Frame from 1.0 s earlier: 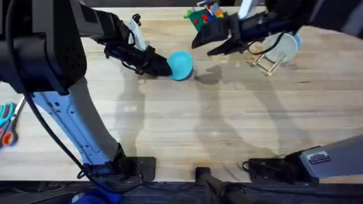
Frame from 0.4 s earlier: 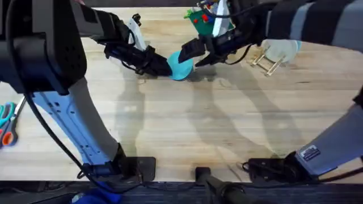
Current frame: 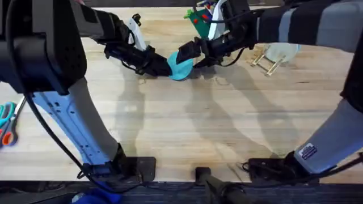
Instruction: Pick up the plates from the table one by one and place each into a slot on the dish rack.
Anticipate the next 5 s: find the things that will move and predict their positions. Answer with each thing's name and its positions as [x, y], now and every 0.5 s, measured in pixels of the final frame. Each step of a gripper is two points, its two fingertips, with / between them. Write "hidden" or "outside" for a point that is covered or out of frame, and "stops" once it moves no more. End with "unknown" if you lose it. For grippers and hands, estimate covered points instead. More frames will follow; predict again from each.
teal round plate: [180, 65] [180, 65] [179, 65] [179, 64] [184, 53] [208, 23] [262, 5] [307, 5] [311, 14] [305, 24] [299, 34]
robot's left gripper: [170, 72]/[170, 72] [170, 72]/[170, 72] [170, 72]/[170, 72] [168, 72]/[168, 72] [144, 40]/[144, 40] [117, 40]/[141, 38] stops
robot's right gripper: [178, 62]/[194, 66] [178, 62]/[189, 66] [184, 64]/[185, 64] [184, 64]/[184, 64] [189, 55]/[189, 55] [216, 20]/[216, 20] outside [321, 2]/[321, 2] [341, 11]/[341, 11] [322, 25]/[322, 25] [308, 32]/[308, 32]

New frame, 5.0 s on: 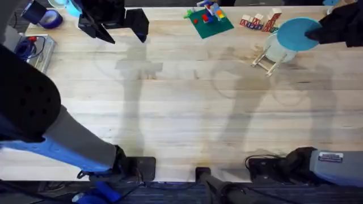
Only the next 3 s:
teal round plate: [299, 34] [294, 37] [289, 39] [288, 40] [285, 43] [284, 44] [277, 48]
robot's right gripper: [308, 32]/[308, 32] [298, 37]/[298, 37] [297, 36]/[297, 36] [295, 38]/[295, 38] [293, 41]/[293, 41] [292, 42]/[292, 42] [291, 44]/[293, 41]

